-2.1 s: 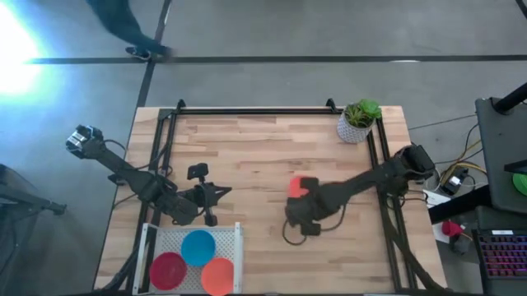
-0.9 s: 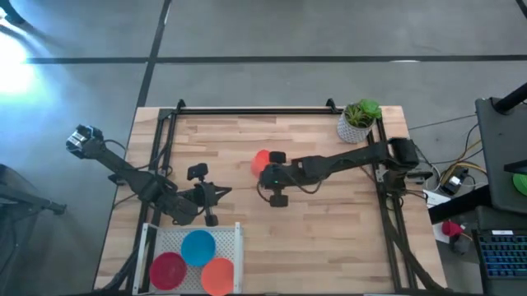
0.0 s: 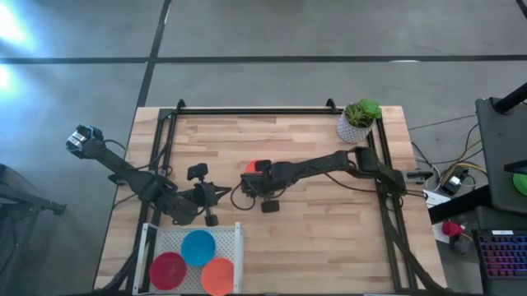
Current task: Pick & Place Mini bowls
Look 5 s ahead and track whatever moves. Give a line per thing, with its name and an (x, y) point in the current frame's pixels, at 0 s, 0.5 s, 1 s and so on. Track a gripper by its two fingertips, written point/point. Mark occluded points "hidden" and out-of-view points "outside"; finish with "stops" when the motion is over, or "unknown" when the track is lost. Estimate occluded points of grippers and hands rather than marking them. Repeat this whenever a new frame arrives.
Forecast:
orange mini bowl: (258, 173) (258, 173) (258, 173) (258, 173) (258, 173) (258, 173) (258, 173) (257, 174) (256, 177) (248, 176) (236, 174)
robot's left gripper: (231, 189)/(231, 189) (231, 189)/(231, 189) (231, 188)/(231, 188) (232, 174)/(234, 179) (233, 159)/(238, 164) (235, 164)/(239, 168) (240, 167)/(244, 171) (242, 168)/(246, 171) (243, 169)/(247, 172) (245, 168)/(245, 168) (229, 162)/(229, 162)
robot's right gripper: (261, 189)/(261, 189) (260, 191)/(259, 186) (266, 187)/(266, 184) (280, 192)/(280, 189) (295, 193)/(294, 190) stops

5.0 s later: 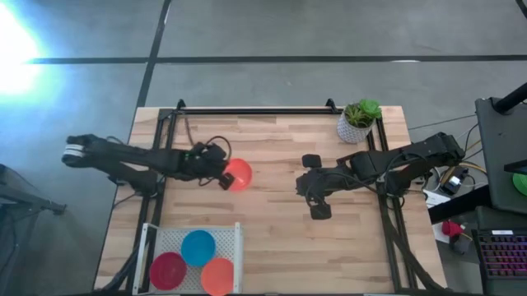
orange mini bowl: (236, 174) (208, 212) (202, 248) (206, 271) (210, 275) (213, 275) (216, 275) stops
robot's left gripper: (229, 162)/(229, 162) (212, 192)/(212, 192) (208, 228)/(208, 228) (215, 253)/(215, 253) (220, 258)/(220, 258) stops

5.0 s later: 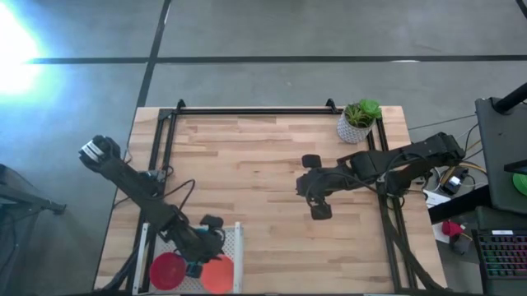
robot's left gripper: (223, 255)/(221, 259) (221, 229)/(221, 229) (205, 208)/(205, 208) (192, 195)/(192, 195) (180, 183)/(180, 183) (179, 180)/(179, 180) (181, 181)/(181, 181) (190, 190)/(190, 190) (197, 198)/(197, 198) (200, 201)/(200, 201) (200, 200)/(200, 200)
robot's right gripper: (297, 194)/(297, 191) (303, 197)/(303, 197) (323, 210)/(323, 210) (342, 202)/(342, 202) (355, 194)/(355, 194) (370, 185)/(370, 185) (369, 189)/(369, 189) (357, 198)/(357, 198) (349, 204)/(349, 204) (346, 206)/(346, 206) (343, 208)/(343, 208)

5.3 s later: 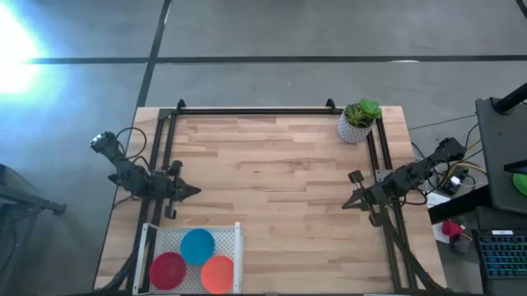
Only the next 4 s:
robot's right gripper: (343, 209)/(343, 209) (337, 192)/(337, 192) stops

